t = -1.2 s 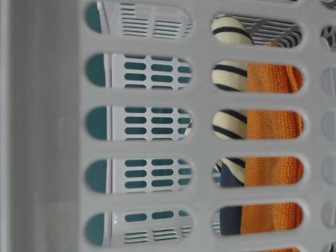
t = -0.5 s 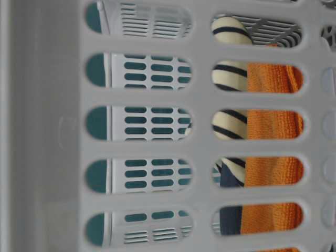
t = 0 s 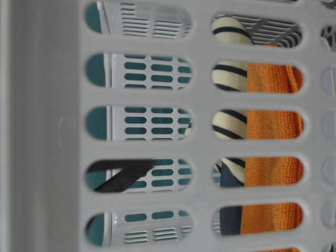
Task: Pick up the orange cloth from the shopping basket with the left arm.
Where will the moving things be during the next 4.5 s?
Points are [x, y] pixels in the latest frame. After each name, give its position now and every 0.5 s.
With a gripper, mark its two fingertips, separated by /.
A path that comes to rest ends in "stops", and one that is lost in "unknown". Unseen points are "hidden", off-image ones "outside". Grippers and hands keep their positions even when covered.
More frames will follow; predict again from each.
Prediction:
black robot gripper: [155, 163]/[149, 160] [229, 150]/[222, 150] [303, 138]/[295, 141] outside outside outside outside outside outside outside

